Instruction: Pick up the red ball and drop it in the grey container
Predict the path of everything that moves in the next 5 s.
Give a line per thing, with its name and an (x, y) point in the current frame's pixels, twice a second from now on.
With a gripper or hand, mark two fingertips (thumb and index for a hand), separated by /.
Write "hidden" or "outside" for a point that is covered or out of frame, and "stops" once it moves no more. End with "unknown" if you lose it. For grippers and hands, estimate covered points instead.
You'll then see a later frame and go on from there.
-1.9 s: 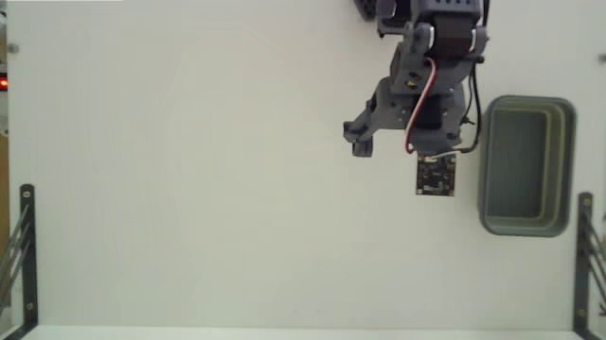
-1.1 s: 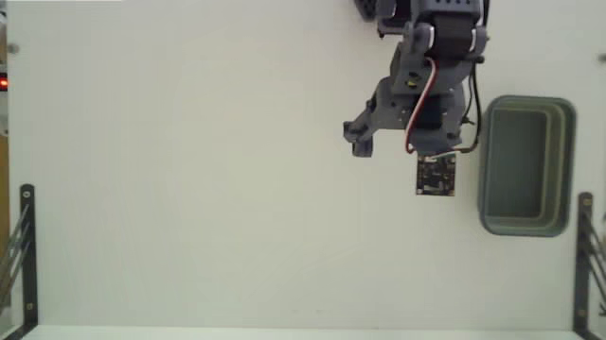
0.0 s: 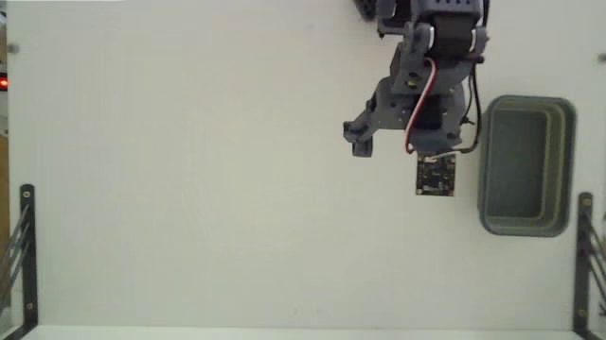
red ball: hidden (173, 8) (188, 138) (194, 147) stops
hand: outside (197, 2)/(147, 13) (208, 121)/(169, 144) (219, 104)/(163, 122) outside outside outside outside outside outside outside

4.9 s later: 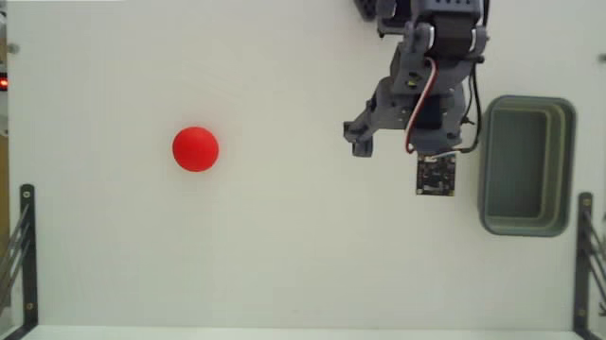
gripper: (413, 145)/(411, 68) (413, 145)/(411, 68) (413, 145)/(411, 68) (413, 145)/(411, 68) (413, 145)/(411, 68) (413, 145)/(411, 68) (413, 145)/(411, 68) (413, 145)/(411, 68) (407, 145)/(408, 68) (382, 142)/(396, 67) (357, 135)/(384, 65)

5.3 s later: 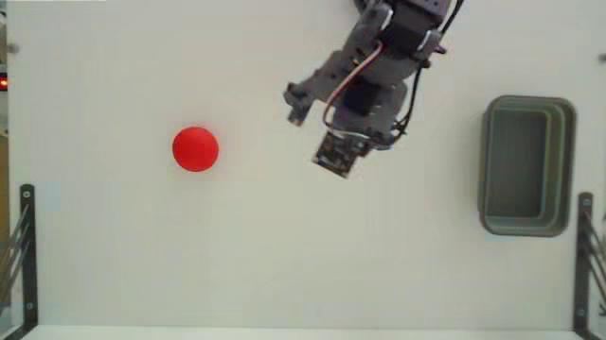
gripper: (344, 130)/(377, 63) (322, 118)/(366, 58) (302, 103)/(356, 52) (289, 91)/(349, 46) (278, 78)/(343, 40) (277, 78)/(343, 40) (280, 81)/(345, 42) (280, 81)/(345, 42) (280, 81)/(345, 42) (275, 86)/(340, 46) (258, 101)/(324, 60)

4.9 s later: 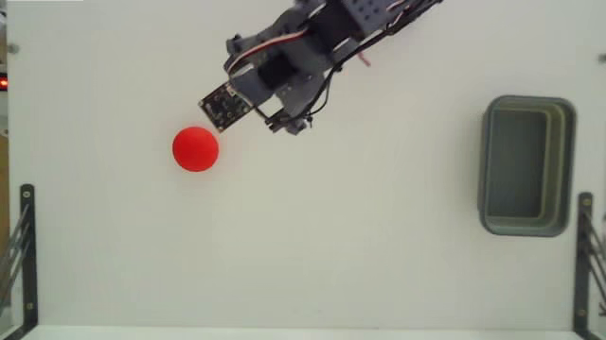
gripper: (262, 98)/(327, 57) (246, 112)/(312, 71) (232, 125)/(298, 82) (218, 137)/(285, 94) (210, 143)/(277, 101) (204, 151)/(270, 108) (204, 156)/(269, 112) (197, 162)/(263, 117) (192, 167)/(257, 122) stops

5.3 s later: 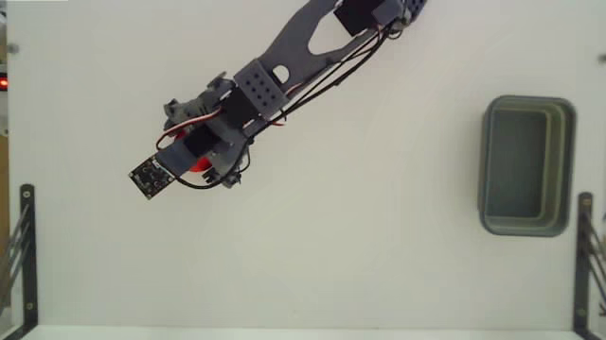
gripper: (193, 167)/(256, 124) (195, 165)/(258, 123) (195, 165)/(258, 122) (195, 165)/(258, 123) (195, 165)/(255, 125) (195, 166)/(253, 127) (195, 166)/(250, 128) (195, 166)/(247, 130) (195, 166)/(245, 132) (195, 167)/(242, 134) (194, 166)/(239, 136)

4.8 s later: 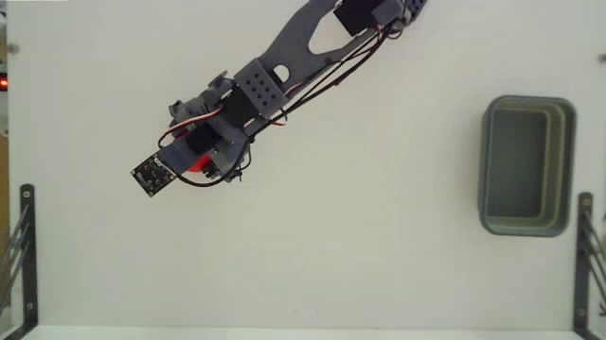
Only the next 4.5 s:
red ball: (195, 149) (194, 149) (193, 149) (193, 149) (193, 149) (193, 149) (193, 149) (190, 151) (186, 154) (182, 155)
gripper: (194, 166)/(240, 135) (194, 167)/(237, 138) (194, 167)/(234, 140) (194, 167)/(231, 142) (193, 167)/(230, 142) (193, 167)/(230, 142) (194, 166)/(231, 141) (192, 168)/(230, 142) stops

